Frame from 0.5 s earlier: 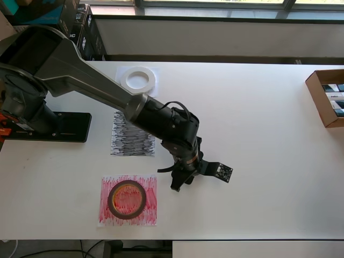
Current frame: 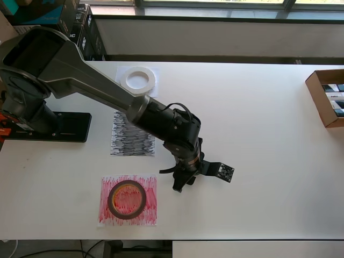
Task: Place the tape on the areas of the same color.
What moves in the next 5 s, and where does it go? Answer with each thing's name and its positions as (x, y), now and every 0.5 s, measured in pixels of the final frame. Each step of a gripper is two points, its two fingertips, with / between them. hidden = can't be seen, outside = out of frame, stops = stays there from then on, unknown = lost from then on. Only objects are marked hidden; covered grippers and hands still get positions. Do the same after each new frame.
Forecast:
small black tape roll: (187, 170) (187, 170) (187, 170) (190, 168) (189, 134) (161, 117) (138, 128) (132, 129) (132, 130) (133, 131) (134, 134)
robot's right gripper: (193, 168)/(190, 177) (190, 168)/(187, 177) (189, 172)/(188, 174) (192, 171)/(192, 173) (187, 137)/(187, 139) (160, 120)/(160, 122) (137, 131)/(137, 133) (131, 132)/(131, 134) (132, 132)/(132, 134) (132, 134)/(132, 136) (132, 132)/(132, 138)

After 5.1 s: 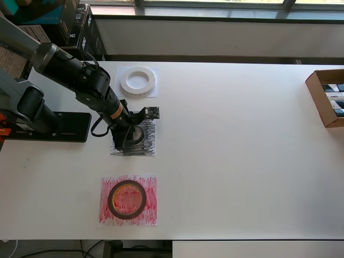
robot's right gripper: (132, 131)/(133, 139) (138, 128)/(138, 137) (130, 98)/(132, 105) (95, 70)/(96, 74) (78, 72)/(76, 75) (87, 72)/(85, 76) (86, 65)/(82, 68) (85, 65)/(81, 68) (78, 60)/(78, 61) (78, 62)/(78, 62) (83, 67)/(83, 67)

